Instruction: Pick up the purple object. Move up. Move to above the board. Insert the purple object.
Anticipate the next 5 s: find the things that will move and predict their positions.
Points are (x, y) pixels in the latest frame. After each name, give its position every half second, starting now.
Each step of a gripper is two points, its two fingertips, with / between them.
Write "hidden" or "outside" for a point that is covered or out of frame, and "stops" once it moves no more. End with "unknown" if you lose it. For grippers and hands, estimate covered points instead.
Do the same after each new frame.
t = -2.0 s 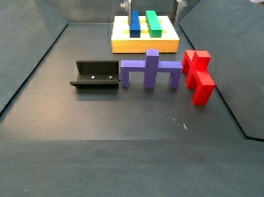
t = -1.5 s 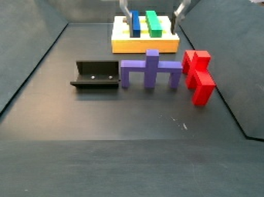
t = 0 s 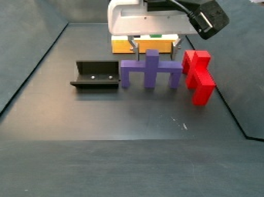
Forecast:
purple three-legged block: (151, 68) (151, 68) (151, 68) (151, 68) (155, 68) (157, 66) (158, 66) (161, 55) (166, 33) hidden hidden
gripper: (138, 59)/(170, 58) (138, 61)/(170, 60) (139, 62)/(171, 61) (138, 61)/(170, 60) (144, 60)/(164, 59) (149, 58)/(163, 58) (149, 57)/(163, 57) (152, 57)/(167, 56) (154, 38)/(170, 38) outside outside

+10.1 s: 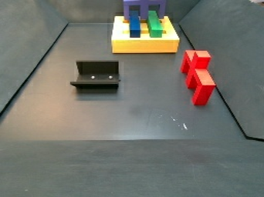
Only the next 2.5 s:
purple three-legged block: (144, 5) (143, 7) (143, 9) (143, 9) (143, 11) (143, 13)
gripper: outside outside outside outside (138, 2)/(147, 2) (137, 7)/(147, 7)

